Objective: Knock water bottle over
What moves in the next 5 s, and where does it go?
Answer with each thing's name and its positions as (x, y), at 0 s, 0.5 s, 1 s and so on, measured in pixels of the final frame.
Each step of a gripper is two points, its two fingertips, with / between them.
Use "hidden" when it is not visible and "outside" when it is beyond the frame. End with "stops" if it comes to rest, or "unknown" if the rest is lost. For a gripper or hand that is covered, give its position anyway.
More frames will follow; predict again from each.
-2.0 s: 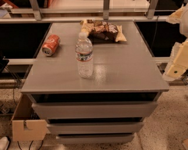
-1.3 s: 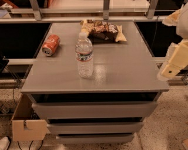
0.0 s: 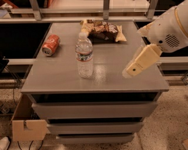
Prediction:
clear plastic water bottle: (84, 56) (84, 56) (84, 56) (84, 56) (84, 56) (84, 56) (84, 56) (84, 56) (84, 56) (84, 54) (86, 51)
robot gripper with cream fingers: (125, 75)/(138, 32) (116, 76)/(135, 36) (106, 76)/(128, 40) (96, 76)/(119, 43) (90, 76)/(115, 44) (87, 76)/(110, 45) (83, 76)/(105, 46) (77, 73)/(100, 45) (71, 67)/(92, 44) (73, 60)/(86, 48) (77, 57)/(86, 47)

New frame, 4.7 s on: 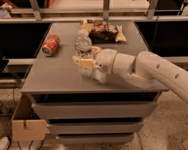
clear plastic water bottle: (84, 54) (87, 50) (90, 48) (92, 47) (92, 50) (92, 53) (92, 57) (94, 59) (96, 61) (97, 63) (97, 65)
robot gripper with cream fingers: (74, 59)/(85, 49) (78, 56)/(87, 46) (82, 55)/(89, 45) (86, 55)/(91, 44) (88, 58)/(91, 45) (89, 62)/(90, 49) (92, 66)/(90, 52) (96, 69)/(90, 55) (99, 69)/(92, 57) (101, 72)/(93, 59) (104, 74)/(91, 59)

